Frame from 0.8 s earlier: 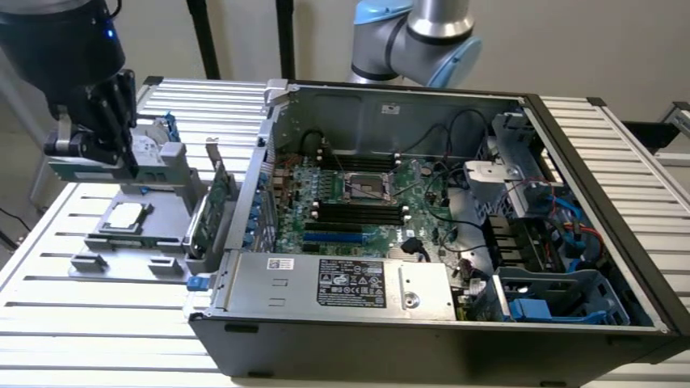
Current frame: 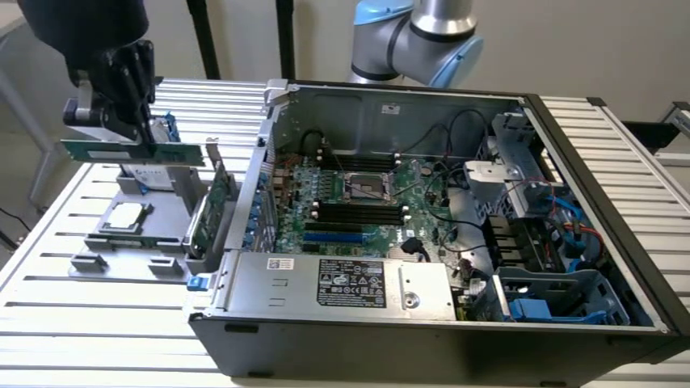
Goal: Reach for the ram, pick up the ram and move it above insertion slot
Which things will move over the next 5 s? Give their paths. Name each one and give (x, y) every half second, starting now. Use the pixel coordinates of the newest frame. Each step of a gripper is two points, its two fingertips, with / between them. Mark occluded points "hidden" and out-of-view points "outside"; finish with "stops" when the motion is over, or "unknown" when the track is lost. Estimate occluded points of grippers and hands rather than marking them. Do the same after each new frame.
green RAM stick: (134, 153) (157, 152) (180, 151) (202, 151) (224, 151) (247, 152) (270, 152) (291, 152) (313, 152) (334, 152) (347, 147)
gripper: (146, 151)/(150, 147) (169, 150)/(172, 146) (191, 150)/(195, 145) (215, 150)/(218, 145) (236, 150)/(239, 145) (258, 150)/(260, 146) (280, 151)/(281, 146) (301, 150)/(302, 146) (323, 150)/(322, 146) (344, 150)/(343, 145) (357, 145)/(355, 141)

